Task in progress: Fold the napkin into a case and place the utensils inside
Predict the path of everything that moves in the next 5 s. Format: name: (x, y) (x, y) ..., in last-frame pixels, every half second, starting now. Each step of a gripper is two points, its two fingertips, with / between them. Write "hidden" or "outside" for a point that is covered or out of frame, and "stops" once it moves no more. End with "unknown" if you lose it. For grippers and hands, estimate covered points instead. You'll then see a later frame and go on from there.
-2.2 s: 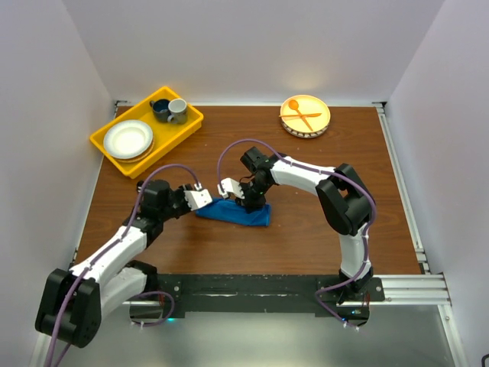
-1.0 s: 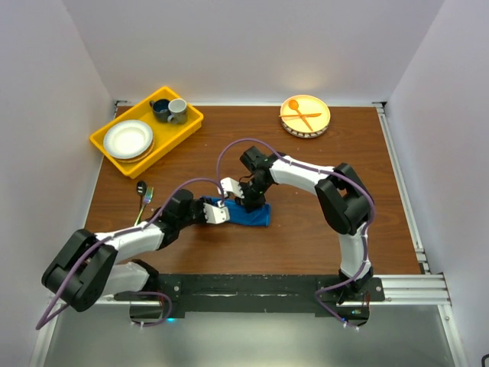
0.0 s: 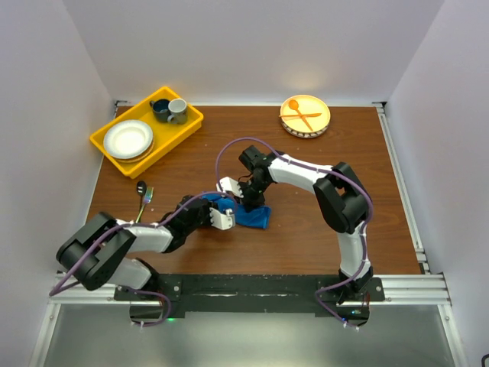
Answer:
robot's left gripper: (206, 199)/(206, 202) (204, 196)/(207, 207) (191, 187)/(191, 187) (204, 200)/(204, 200) (205, 206)/(205, 206) (203, 205)/(203, 205) (204, 203)/(204, 203) stops
robot's right gripper: (247, 213)/(247, 213) (247, 213)/(247, 213) (247, 213)/(247, 213) (247, 212)/(247, 212) (247, 212)/(247, 212) (247, 212)/(247, 212) (247, 222)/(247, 211) (244, 212)/(247, 201) (241, 204)/(245, 190) (239, 204)/(244, 191) (237, 204)/(241, 195)

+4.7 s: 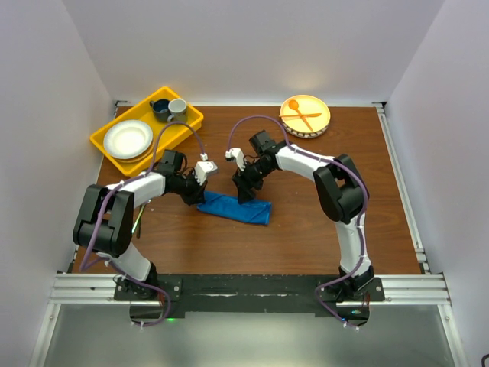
blue cloth napkin: (234, 207) (234, 207) (234, 207) (233, 207) (233, 208) (243, 197) (254, 184) (251, 185) (246, 197) (244, 202) (243, 203)
robot's left gripper: (204, 201)/(204, 201) (204, 200)/(204, 200) (204, 200)/(204, 200) (205, 199)/(205, 199) (204, 198)/(205, 199) (194, 179)/(204, 192) (182, 171)/(195, 183) (177, 170)/(190, 181) (174, 170)/(188, 182) (179, 177)/(188, 186) (208, 183)/(209, 185)
robot's right gripper: (239, 203)/(243, 192) (236, 205)/(239, 196) (234, 205)/(238, 197) (232, 204)/(234, 201) (233, 204)/(233, 204) (239, 202)/(239, 202) (253, 176)/(253, 176) (248, 182)/(248, 182) (239, 202)/(239, 199) (232, 219)/(234, 197) (257, 194)/(269, 178)

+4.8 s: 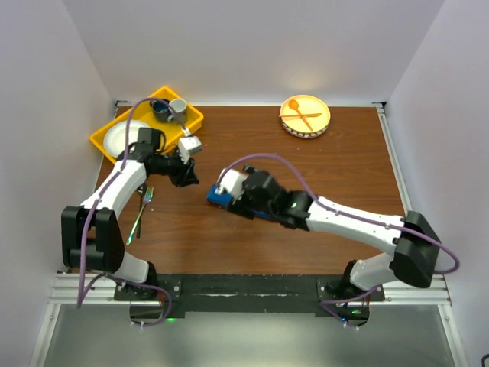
blue cloth napkin: (243, 203) (243, 203) (242, 201) (241, 200) (241, 200) (243, 209) (240, 213) (234, 209) stops
robot's left gripper: (197, 177)/(199, 181) (219, 186)/(219, 187) (216, 203)/(216, 204) (203, 183)/(206, 189) (211, 179)/(213, 183) (218, 216)/(219, 222) (166, 171)/(184, 185) (132, 184)/(147, 189) (141, 181)/(149, 185) (145, 182)/(155, 189) (146, 170)/(148, 182)
robot's right gripper: (240, 202)/(252, 179) (261, 209)/(269, 200) (268, 209)/(276, 203) (263, 199)/(273, 185) (272, 196)/(284, 186) (287, 208)/(295, 204) (267, 189)/(275, 186) (250, 173)/(265, 164) (253, 171)/(272, 158) (253, 177)/(271, 164) (252, 180)/(270, 167)

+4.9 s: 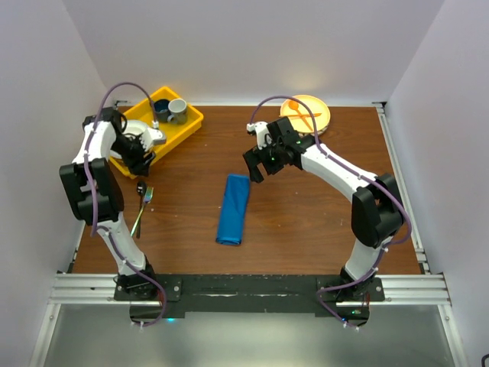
iridescent metal fork: (140, 215) (140, 215) (141, 215) (146, 216) (169, 189) (193, 161) (210, 162) (227, 168) (231, 170) (237, 172) (239, 179)
dark metal spoon: (140, 208) (140, 208) (140, 208) (141, 209) (152, 201) (156, 191) (157, 190) (157, 190) (157, 190) (157, 190) hidden
robot's left gripper: (144, 164)/(149, 175) (150, 182)/(149, 193) (152, 191)/(151, 195) (161, 192)/(161, 192) (172, 158)/(172, 158) (187, 130)/(187, 130) (202, 126)/(202, 126) (220, 136)/(220, 136) (223, 137)/(223, 137) (222, 139)/(224, 140) (207, 158)/(211, 159)
robot's right gripper: (252, 178)/(270, 166) (253, 182)/(271, 170) (253, 185)/(270, 173) (253, 185)/(270, 174) (249, 183)/(266, 171) (251, 178)/(268, 169) (235, 147)/(247, 142) (220, 153)/(230, 149) (225, 160)/(230, 157) (230, 160)/(230, 160) (241, 167)/(241, 167)

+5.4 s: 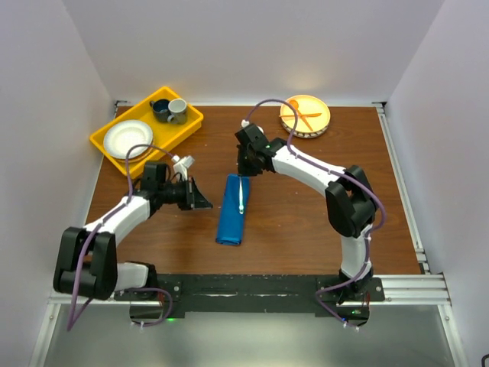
blue cloth napkin: (234, 209) (234, 209) (234, 209) (234, 209) (235, 207) (237, 205) (238, 203) (240, 202) stops
iridescent metal fork: (241, 185) (240, 184) (239, 183) (239, 182) (240, 180) (242, 183) (244, 188) (246, 192) (248, 197) (248, 201) (248, 202)
robot's left gripper: (212, 205)/(212, 205) (222, 221)/(222, 221) (222, 237)/(222, 237) (222, 250)/(222, 250) (227, 242)/(227, 242) (229, 237)/(229, 237) (230, 235)/(230, 235) (230, 233)/(230, 233) (231, 233)/(231, 233) (231, 233)/(231, 233) (229, 240)/(227, 245)
robot's right gripper: (240, 174)/(240, 174) (240, 177)/(240, 177) (240, 175)/(240, 175) (238, 176)/(238, 176) (239, 179)/(239, 179) (240, 183)/(240, 183) (243, 189)/(243, 189) (246, 193)/(246, 193) (242, 194)/(250, 196) (239, 190)/(254, 193) (234, 173)/(258, 174)

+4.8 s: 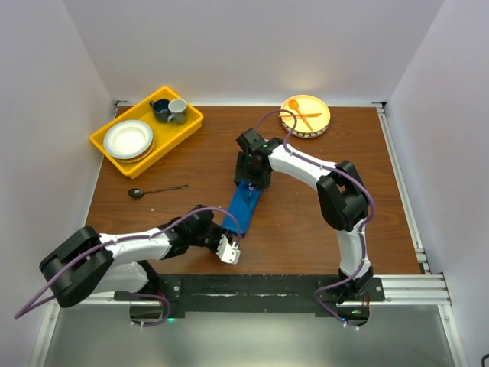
dark metal spoon: (157, 190) (157, 190) (157, 190) (157, 191) (165, 198) (194, 199) (214, 201) (223, 175) (230, 151) (237, 135) (238, 131)
robot's left gripper: (230, 235)/(230, 235) (212, 205)/(210, 221) (152, 185)/(156, 196) (156, 188)/(157, 197) (162, 195)/(162, 195) (197, 194)/(197, 194) (212, 199)/(212, 199) (218, 179)/(212, 197) (182, 99)/(207, 112) (226, 114)/(231, 115) (237, 125)/(239, 125)
robot's right gripper: (238, 184)/(256, 188) (238, 151)/(262, 146) (246, 159)/(266, 149) (248, 163)/(266, 153) (249, 158)/(266, 148) (229, 174)/(239, 169) (217, 208)/(223, 205) (222, 204)/(222, 204) (247, 135)/(247, 135) (239, 145)/(239, 145) (236, 151)/(236, 151)

